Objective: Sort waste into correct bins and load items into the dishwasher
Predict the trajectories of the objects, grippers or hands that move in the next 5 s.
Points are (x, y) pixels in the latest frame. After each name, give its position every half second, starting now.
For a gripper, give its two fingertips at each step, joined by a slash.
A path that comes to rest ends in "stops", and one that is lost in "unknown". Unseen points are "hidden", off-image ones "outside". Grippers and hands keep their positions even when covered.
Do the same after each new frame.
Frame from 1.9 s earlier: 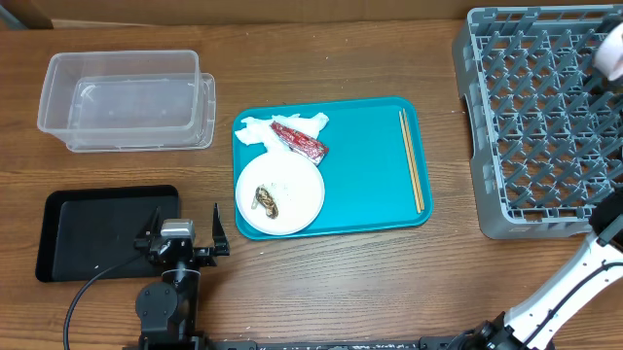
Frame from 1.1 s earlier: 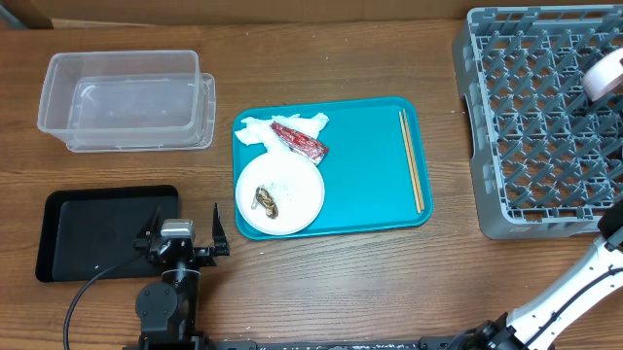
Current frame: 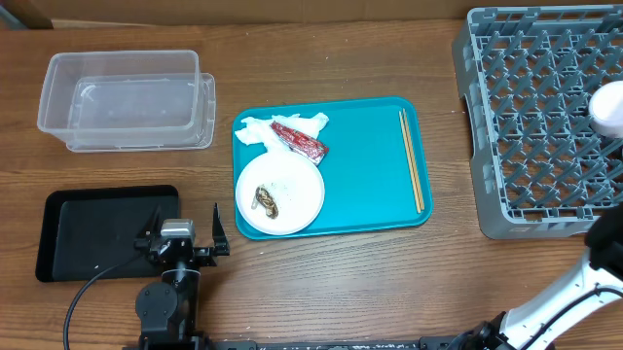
wooden chopstick: (410, 161) (410, 161) (410, 161) (410, 161) (410, 161) (410, 161) (410, 161) (410, 161) (406, 163) (403, 155) (458, 112)
robot's right gripper: outside (621, 86)/outside outside (511, 32)/(533, 51) (406, 127)/(421, 127) (399, 151)/(414, 151) (401, 159)/(416, 158) (393, 156)/(408, 154) (395, 156)/(410, 153) (400, 154)/(401, 154) (462, 56)/(462, 56)

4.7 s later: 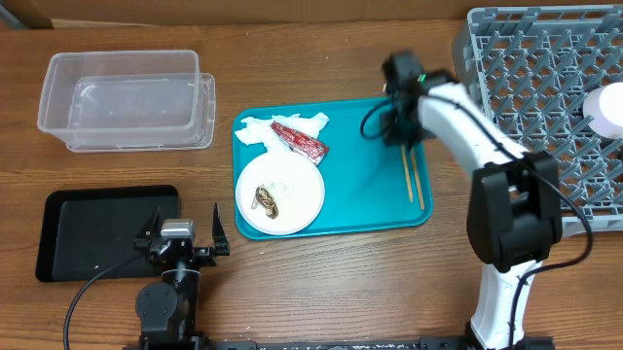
wooden chopstick: (403, 149) (494, 88) hidden hidden hidden hidden hidden hidden hidden hidden hidden
wooden chopstick: (414, 158) (414, 158) (414, 158) (414, 158) (414, 158) (412, 158) (405, 155) (437, 90) (529, 46) (503, 97) (492, 113)
robot's right gripper: (403, 137)/(403, 137) (510, 54)/(510, 54) (501, 61)/(514, 59) (472, 77)/(497, 79) (391, 142)/(421, 141) (393, 155)/(419, 155) (398, 152)/(409, 153) (431, 80)/(432, 80) (554, 22)/(554, 22) (505, 62)/(516, 62) (478, 77)/(501, 82)

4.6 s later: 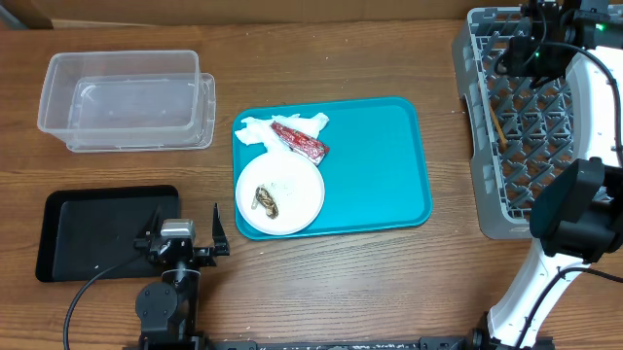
robot's left gripper: (161, 207)/(214, 205) (161, 207)/(214, 205) (161, 207)/(214, 205) (161, 207)/(214, 205) (201, 191)/(250, 215) (193, 146)/(245, 164) (266, 112)/(315, 118) (286, 120)/(329, 116) (288, 146)/(321, 129) (291, 148)/(313, 135) (295, 140)/(315, 128)
robot's right gripper: (499, 64)/(515, 63) (479, 82)/(503, 87) (542, 90)/(577, 125) (574, 95)/(604, 138) stops

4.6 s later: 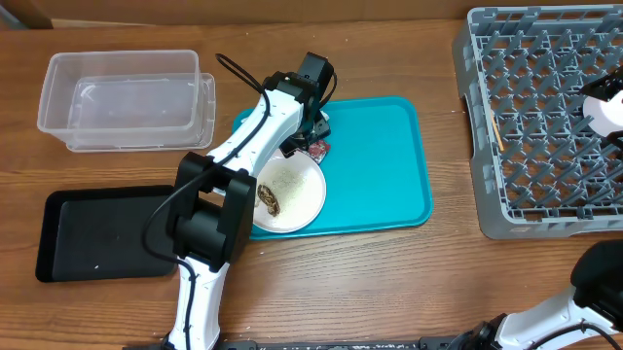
red wrapper: (302, 141) (302, 141) (302, 140) (303, 140) (299, 141) (282, 101) (163, 102) (126, 113) stops
robot's left gripper: (292, 147)/(313, 134) (295, 141)/(314, 128) (296, 140)/(313, 130) (295, 146)/(311, 136) (299, 146)/(299, 146) (293, 99)/(293, 99) (158, 71)/(161, 65) (186, 81)/(222, 48) (293, 110)/(328, 101) (296, 122)/(325, 123) (305, 128)/(329, 134)

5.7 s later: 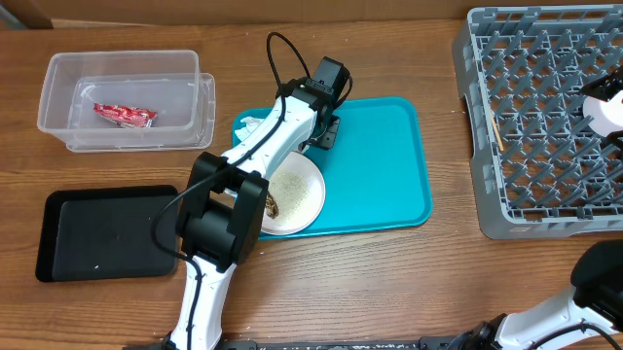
large white napkin: (293, 133) (293, 133) (293, 133) (293, 130) (284, 83) (246, 44) (131, 73) (131, 87) (130, 98) stops
robot's left gripper: (303, 132)/(321, 137) (303, 133)/(321, 137) (304, 138)/(318, 142) (313, 130)/(313, 130) (314, 78)/(314, 78) (196, 23)/(197, 23) (112, 62)/(112, 62) (121, 78)/(125, 74) (169, 69)/(184, 60) (271, 90)/(304, 97) (263, 125)/(291, 135)

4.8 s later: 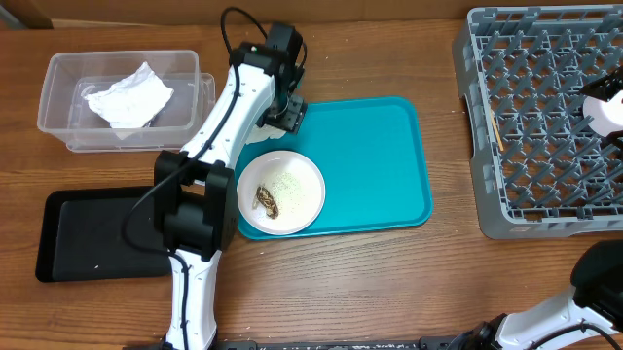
small crumpled white napkin: (266, 128) (266, 128) (266, 128) hidden hidden (157, 111) (160, 109) (163, 108) stops
robot's left gripper: (263, 116)/(293, 126) (266, 122)/(293, 132) (272, 129)/(287, 134) (269, 63)/(270, 63) (153, 54)/(158, 51) (157, 87)/(176, 73) (308, 103)/(330, 102) (326, 155)/(353, 156) (314, 175)/(334, 171) (314, 189)/(327, 186) (323, 185)/(323, 185)

